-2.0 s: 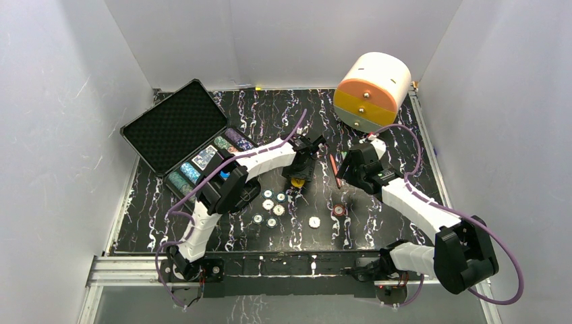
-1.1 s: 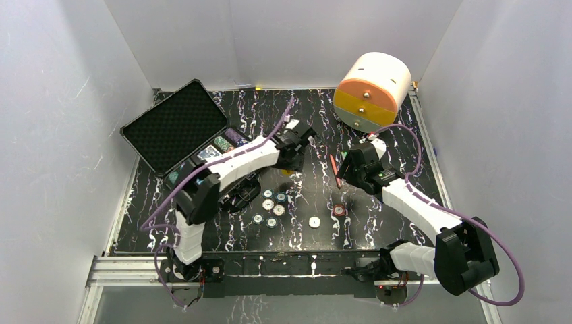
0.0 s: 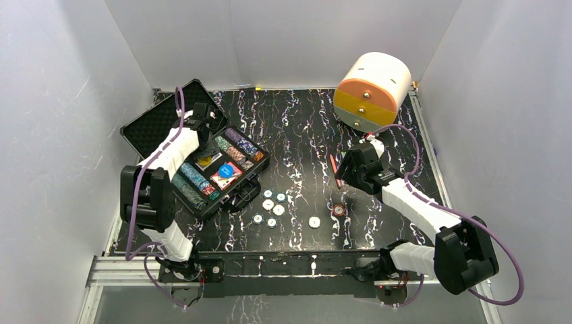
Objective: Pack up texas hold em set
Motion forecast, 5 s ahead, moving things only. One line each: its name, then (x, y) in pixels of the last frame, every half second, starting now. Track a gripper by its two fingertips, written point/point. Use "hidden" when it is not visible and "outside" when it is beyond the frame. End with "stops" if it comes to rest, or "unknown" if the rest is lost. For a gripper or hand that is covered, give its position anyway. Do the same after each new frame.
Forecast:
blue and white poker chip: (281, 197) (281, 197) (281, 197) (281, 197) hidden hidden hidden hidden hidden (277, 189) (273, 187)
robot's left gripper: (200, 161)/(210, 157) (198, 159)/(213, 153) (196, 148)/(217, 139) (208, 161)/(227, 151) (202, 169)/(222, 162) (203, 173)/(223, 165) (208, 174)/(228, 166) (231, 186)/(246, 178) (258, 197)/(271, 195) (266, 190)/(276, 190) (269, 189)/(273, 188)
robot's right gripper: (337, 173)/(352, 180) (336, 174)/(352, 181) (328, 177)/(345, 182) (295, 194)/(314, 192) (274, 198)/(291, 194) (277, 196)/(292, 193) (279, 196)/(290, 194) (282, 186)/(293, 186) (280, 182)/(290, 186) (274, 184)/(282, 190) (269, 182)/(276, 189)

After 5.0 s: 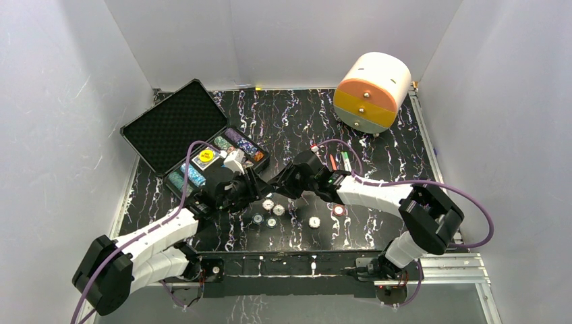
blue and white poker chip: (273, 187) (269, 183) (262, 176) hidden hidden hidden hidden hidden hidden hidden hidden
robot's left gripper: (268, 188)/(274, 188) (270, 188)/(270, 188) (259, 174)/(259, 174) (231, 188)/(231, 188) (221, 197)/(221, 197) (212, 195)/(212, 195) (210, 189)/(217, 195) (203, 151)/(230, 155) (186, 136)/(217, 134) (177, 136)/(209, 132) (181, 142)/(212, 138)
robot's right gripper: (270, 182)/(277, 189) (267, 183)/(274, 190) (287, 163)/(301, 175) (297, 168)/(312, 178) (298, 169)/(312, 179) (297, 169)/(312, 179) (297, 171)/(312, 180) (268, 188)/(287, 188) (261, 196)/(278, 191) (262, 195)/(275, 191) (267, 193)/(277, 190)

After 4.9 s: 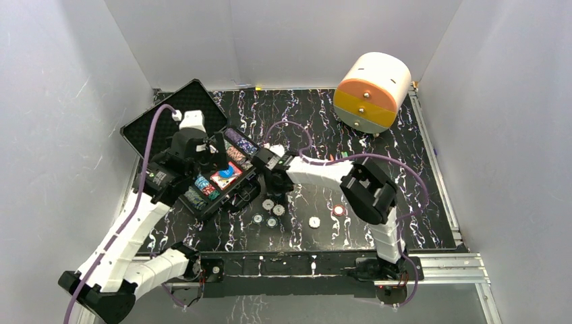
robot's left gripper: (196, 158)/(225, 156) (239, 191)/(259, 188) (232, 187)/(252, 181) (231, 187)/(251, 181) (233, 191)/(254, 186) (249, 197)/(265, 193) (261, 205)/(270, 202) (266, 202)/(268, 201) (263, 196)/(263, 196) (242, 178)/(242, 178) (222, 193)/(222, 193)
robot's right gripper: (274, 192)/(285, 190) (281, 184)/(292, 185) (270, 197)/(286, 194) (272, 194)/(284, 192) (273, 194)/(284, 192) (277, 188)/(288, 188) (269, 197)/(279, 199) (262, 196)/(271, 200) (260, 188)/(277, 196) (284, 164)/(300, 172) (287, 169)/(304, 177)

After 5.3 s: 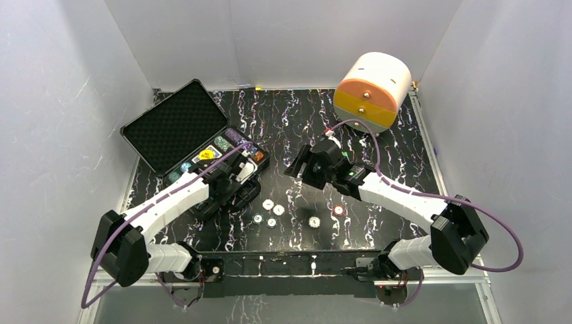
robot's left gripper: (220, 196)/(220, 196) (211, 196)/(212, 196) (212, 187)/(220, 193) (200, 144)/(222, 146) (171, 135)/(202, 132) (170, 135)/(202, 132) (165, 136)/(197, 133) (159, 138)/(191, 133) (159, 139)/(192, 134) (160, 139)/(193, 135) (164, 140)/(196, 136)
robot's right gripper: (286, 171)/(303, 179) (285, 173)/(302, 181) (285, 174)/(302, 181) (263, 203)/(282, 201) (252, 219)/(268, 212) (249, 222)/(263, 213) (251, 221)/(262, 213) (247, 222)/(261, 213) (250, 220)/(259, 214) (257, 217)/(267, 211) (267, 220)/(277, 215)

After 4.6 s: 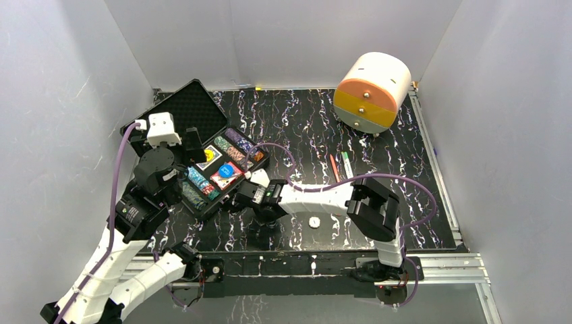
robot's left gripper: (163, 140)/(196, 136) (164, 141)/(197, 136) (165, 141)/(197, 136) (167, 141)/(199, 137) (188, 153)/(218, 151) (229, 185)/(252, 185) (262, 187)/(276, 187) (271, 173)/(280, 173) (275, 169)/(275, 169) (260, 165)/(260, 165) (236, 186)/(236, 186)
robot's right gripper: (266, 219)/(276, 214) (265, 221)/(276, 215) (263, 222)/(279, 215) (268, 222)/(279, 218) (273, 218)/(284, 214) (282, 189)/(293, 191) (280, 172)/(289, 177) (276, 165)/(283, 173) (273, 165)/(280, 173) (281, 138)/(295, 152) (289, 146)/(305, 156)

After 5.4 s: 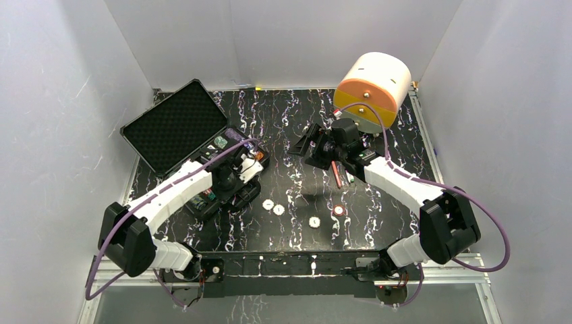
white poker chip: (315, 222) (315, 222) (315, 222) (315, 222) (315, 222) (315, 222) (315, 222) (315, 222) (310, 215) (300, 201) (288, 175)
robot's left gripper: (224, 198)/(224, 198) (207, 207)/(207, 207) (202, 205)/(202, 205) (202, 203)/(204, 205) (206, 187)/(214, 195) (197, 143)/(226, 144) (201, 139)/(229, 136) (211, 144)/(238, 142) (217, 146)/(244, 144) (244, 178)/(264, 179) (266, 179)/(280, 182)
robot's right gripper: (290, 150)/(306, 160) (289, 152)/(304, 162) (289, 152)/(304, 163) (289, 154)/(304, 165) (291, 158)/(307, 167) (275, 189)/(295, 186) (291, 206)/(312, 199) (306, 223)/(327, 219) (307, 222)/(319, 220) (293, 182)/(304, 185) (279, 169)/(286, 177)

